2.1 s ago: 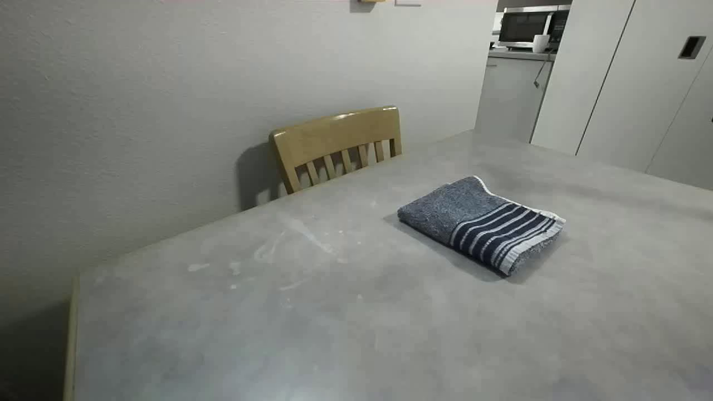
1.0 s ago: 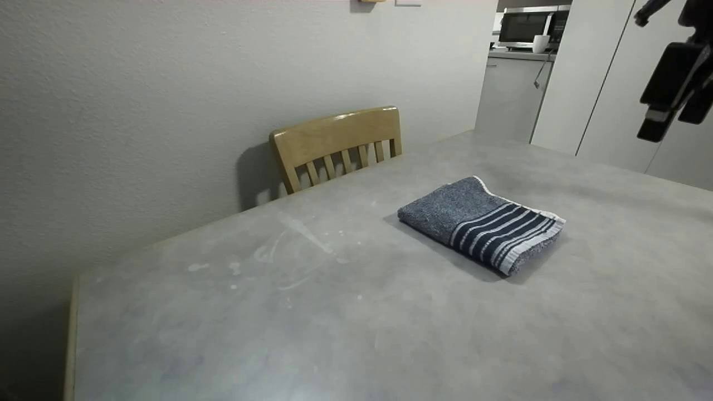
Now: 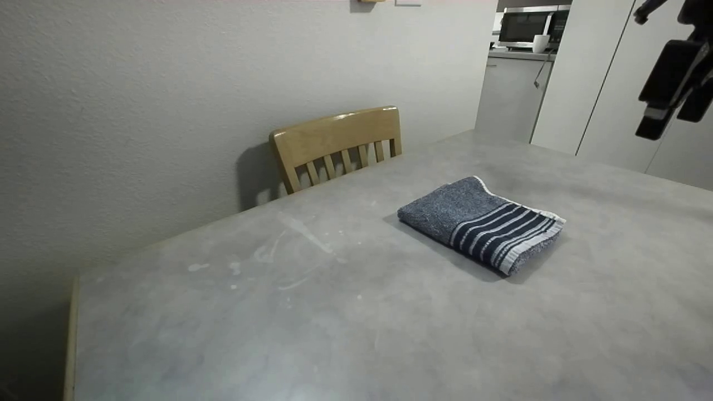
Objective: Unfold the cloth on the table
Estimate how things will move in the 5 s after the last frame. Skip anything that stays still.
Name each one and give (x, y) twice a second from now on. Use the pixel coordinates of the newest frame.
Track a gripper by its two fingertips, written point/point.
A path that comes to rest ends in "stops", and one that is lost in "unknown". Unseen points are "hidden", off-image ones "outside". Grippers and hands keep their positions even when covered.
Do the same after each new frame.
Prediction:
gripper: (683, 117)/(648, 133) (644, 125)/(604, 127) (590, 165)/(553, 164) (561, 185)/(530, 185) (560, 187)/(522, 185) (569, 192)/(521, 188) (608, 193)/(558, 197) (593, 191)/(557, 196) (589, 190)/(555, 197) (568, 197)/(548, 206) (565, 211)/(549, 215)

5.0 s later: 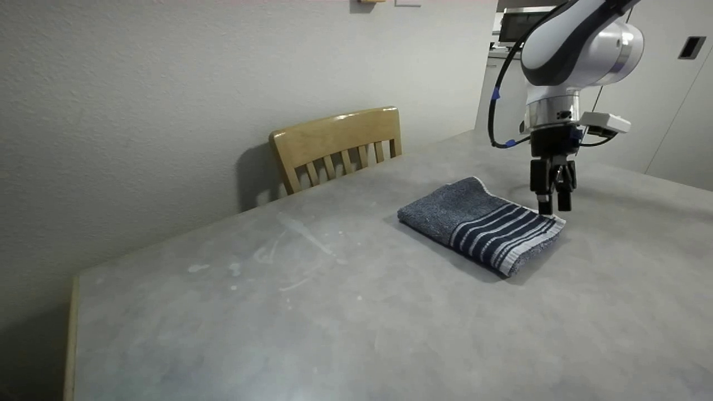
gripper: (565, 211)/(549, 215) (555, 214)/(538, 213) (549, 219)/(530, 216) (548, 218)/(526, 216) (541, 215)/(528, 214) (542, 217)/(530, 215) (538, 217)/(536, 217) (530, 215)/(528, 216) (525, 210)/(522, 210) (518, 201)/(515, 201) (500, 197)/(497, 198)

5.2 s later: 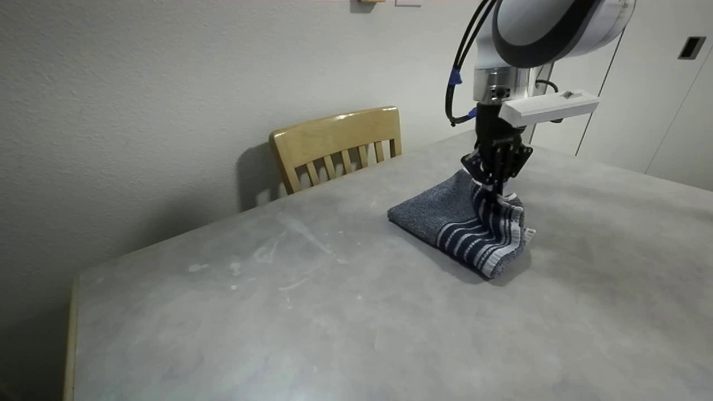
blue-gray towel with white stripes: (467, 222) (461, 221) (463, 211) (465, 205) (463, 204) (462, 204) (465, 203) (477, 209) (478, 211) (471, 212) (470, 212)
gripper: (495, 199)/(492, 200) (484, 198)/(481, 199) (495, 166)/(492, 167) (499, 161)/(495, 162) (488, 161)/(485, 163) (482, 159)/(479, 161) (496, 155)/(493, 157) (519, 181)/(517, 182) (515, 209)/(512, 211) (516, 191)/(495, 205) (518, 177)/(487, 197)

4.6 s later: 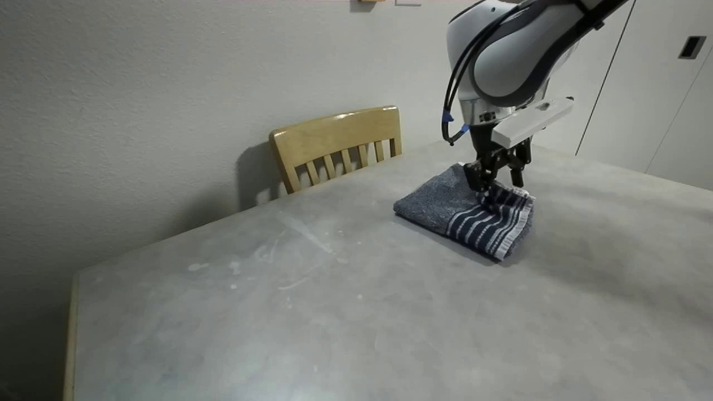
gripper: (516, 186)/(492, 202) (520, 176)/(488, 196) (526, 171)/(500, 188) (526, 176)/(504, 189) (526, 184)/(506, 197) (527, 192)/(511, 204) (525, 197)/(513, 206) (524, 199)/(516, 205) (521, 201)/(520, 202) (510, 194)/(509, 195) (492, 187)/(491, 188)

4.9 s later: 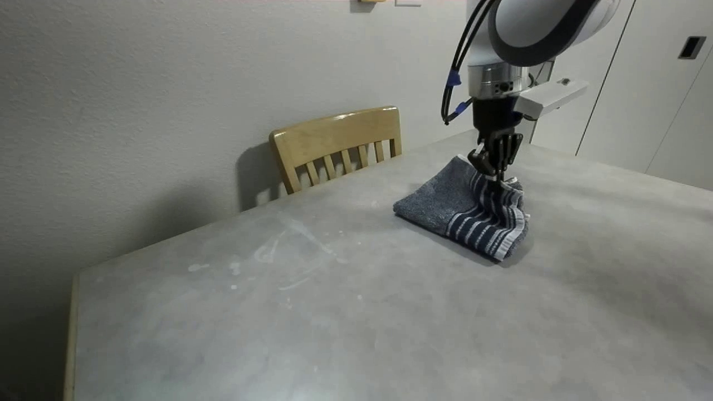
blue-gray towel with white stripes: (467, 209) (466, 208) (464, 211) (462, 214) (461, 217) (467, 224) (476, 225) stops
gripper: (497, 189)/(495, 190) (482, 190)/(481, 191) (470, 205)/(470, 207) (458, 215)/(458, 217) (459, 221)/(459, 223) (496, 227)/(496, 229) (516, 221)/(517, 223) (515, 214)/(515, 216) stops

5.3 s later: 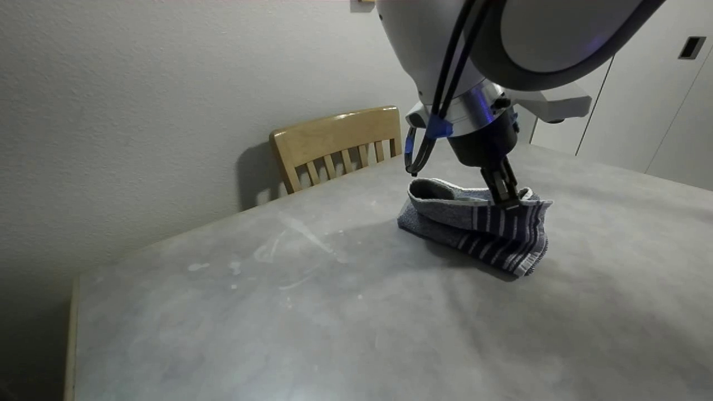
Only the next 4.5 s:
blue-gray towel with white stripes: (477, 224) (470, 226) (456, 233) (439, 242) (422, 251) (417, 255) stops
gripper: (513, 210)/(514, 212) (496, 218)/(497, 220) (445, 244)/(446, 246) (407, 277)/(408, 279) (375, 285)/(376, 287) (369, 283)/(377, 293) (364, 272)/(384, 301) (349, 255)/(374, 289) (363, 250)/(385, 281) (381, 257)/(400, 281)

